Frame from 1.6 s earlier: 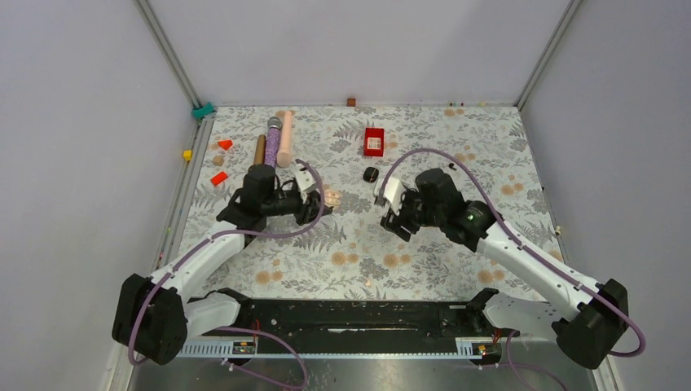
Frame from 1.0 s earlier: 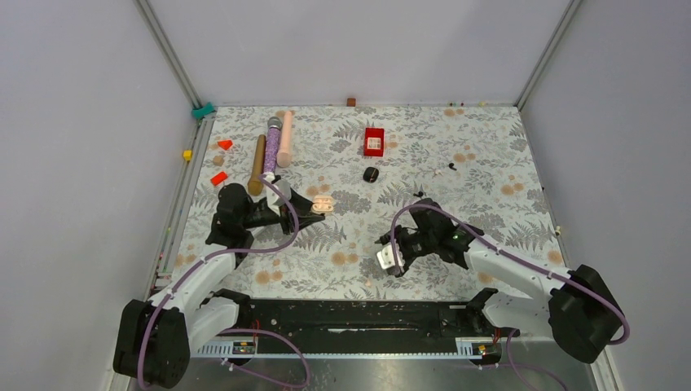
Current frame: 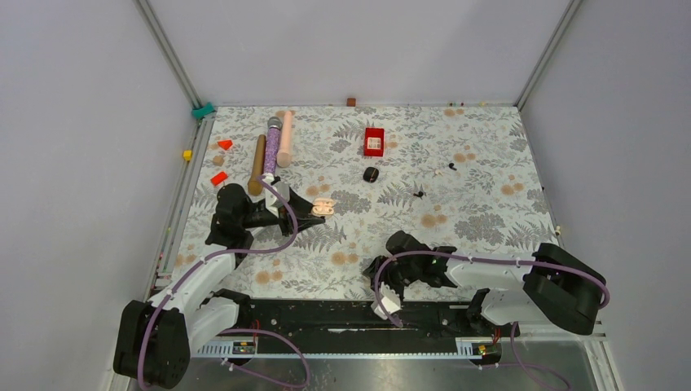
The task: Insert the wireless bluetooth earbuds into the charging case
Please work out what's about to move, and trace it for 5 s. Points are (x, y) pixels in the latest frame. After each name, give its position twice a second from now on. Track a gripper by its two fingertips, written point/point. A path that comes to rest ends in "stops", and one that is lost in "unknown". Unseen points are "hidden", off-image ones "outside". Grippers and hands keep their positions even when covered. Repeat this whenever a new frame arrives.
pink charging case: (323, 206) (323, 207) (323, 208) (324, 209) (328, 221) (333, 238) stops
pink earbud: (369, 283) hidden hidden hidden (362, 258) (352, 256) (343, 248) stops
robot's left gripper: (324, 211)/(325, 218) (324, 211)/(325, 218) (324, 211)/(325, 218) (325, 213)/(325, 220) (328, 225)/(328, 232) (335, 241)/(333, 249) stops
robot's right gripper: (373, 282)/(363, 274) (373, 287)/(365, 282) (369, 285)/(365, 282) (365, 279)/(361, 275) (364, 260)/(361, 255) (355, 258)/(352, 253) (345, 247)/(343, 242) stops

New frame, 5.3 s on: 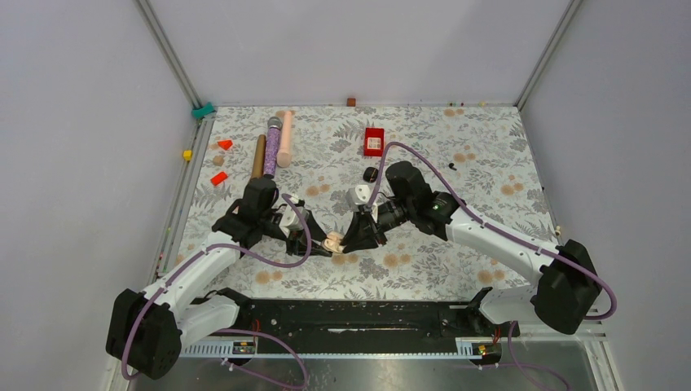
robot's right gripper: (343, 250)/(341, 246) (344, 254)/(341, 244) (345, 250)/(341, 239) (347, 254)/(344, 247) (344, 256)/(341, 249) (346, 257)/(343, 250) (360, 226)/(358, 209) (398, 157)/(418, 131) (435, 145)/(454, 132) (434, 161)/(448, 152) (431, 171)/(442, 164)

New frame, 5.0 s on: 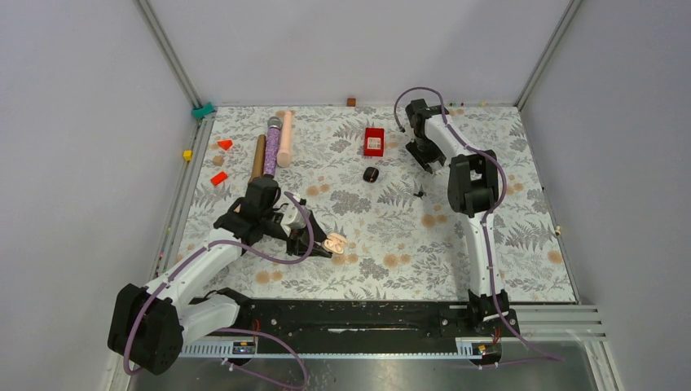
pink charging case: (335, 244) (335, 244) (335, 244) (335, 244) (336, 242) (339, 224) (346, 206) (349, 204) (348, 209) (345, 214) (344, 214)
pink earbud: (338, 249) (338, 249) (338, 249) (338, 249) (339, 247) (343, 228) (350, 211) (354, 210) (351, 214) (347, 218) (347, 219)
pink earbud: (437, 172) (437, 172) (437, 172) (437, 173) (422, 157) (389, 169) (372, 181) (360, 195) (354, 205) (350, 214) (347, 216)
robot's left gripper: (335, 247)/(333, 255) (335, 247)/(333, 255) (335, 247)/(333, 255) (335, 247)/(333, 255) (336, 245)/(334, 253) (339, 228)/(339, 235) (347, 207)/(347, 214) (351, 210)/(351, 217) (350, 216)/(350, 223) stops
robot's right gripper: (431, 172)/(442, 164) (434, 172)/(440, 168) (438, 174)/(443, 170) (437, 176)/(441, 172) (415, 153)/(418, 151) (387, 164)/(389, 162) (374, 183)/(375, 181) (359, 197)/(360, 194) (357, 206)/(358, 202) (352, 216)/(353, 211) (348, 215)/(349, 211)

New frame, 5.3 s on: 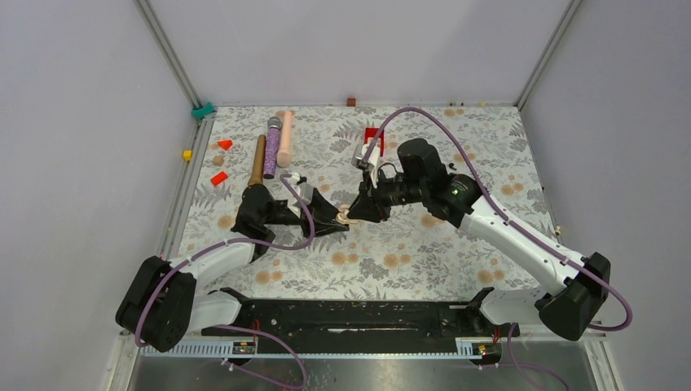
robot's right gripper: (347, 215)/(349, 211) (345, 218)/(346, 213) (344, 220)/(346, 214) (346, 219)/(348, 210) (350, 207)/(355, 194) (348, 211)/(362, 184) (349, 205)/(367, 178) (349, 208)/(365, 180) (350, 213)/(364, 185) (351, 214)/(365, 184) (368, 181)/(393, 157)

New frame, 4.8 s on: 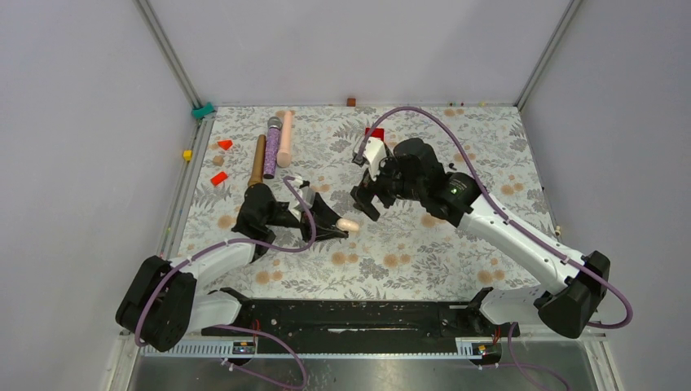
pink charging case: (348, 225) (356, 207) (357, 206) (354, 215) (352, 213) (351, 213) (349, 211) (347, 210) stops
robot's left gripper: (350, 226)/(349, 233) (355, 212)/(356, 217) (355, 216)/(358, 218) (351, 218)/(355, 219) (349, 217)/(357, 218) (347, 213)/(363, 215) (342, 209)/(359, 211) (336, 207)/(354, 208) (330, 201)/(350, 204) (327, 194)/(347, 197) (321, 186)/(343, 191)
robot's right gripper: (355, 204)/(371, 175) (382, 167)/(411, 148) (384, 164)/(414, 148) (385, 164)/(415, 148) (385, 164)/(416, 148) (383, 168)/(412, 154) (377, 171)/(404, 163) (362, 175)/(387, 172) (359, 177)/(382, 176) (361, 175)/(381, 174) (360, 177)/(376, 175)

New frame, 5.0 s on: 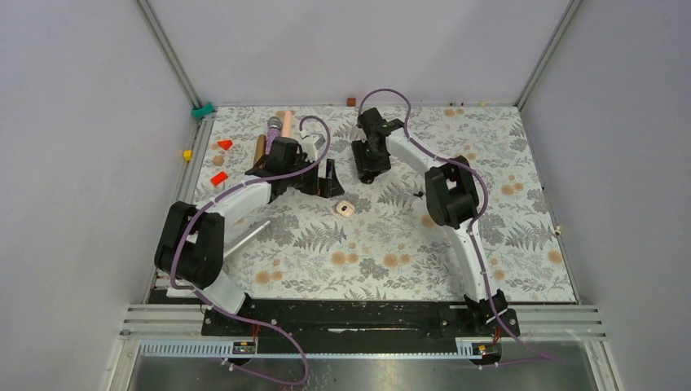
black charging case: (367, 176) (375, 196) (376, 205) (372, 212) (370, 214) hidden hidden hidden (363, 224) (364, 229) (365, 230)
robot's left gripper: (321, 186)/(343, 191) (320, 186)/(341, 190) (336, 184)/(352, 190) (356, 202)/(367, 211) (363, 210)/(372, 216) (369, 209)/(373, 211) (371, 211)/(373, 212) (364, 210)/(365, 213) (358, 217)/(357, 223) (360, 228)/(359, 234) (361, 227)/(360, 233)
robot's right gripper: (360, 177)/(375, 175) (368, 199)/(380, 192) (373, 219)/(378, 202) (374, 216)/(378, 197) (371, 219)/(374, 199) (369, 218)/(371, 199) (369, 220)/(374, 193) (377, 206)/(389, 173) (372, 227)/(377, 198) (369, 242)/(369, 218) (366, 239)/(366, 221)

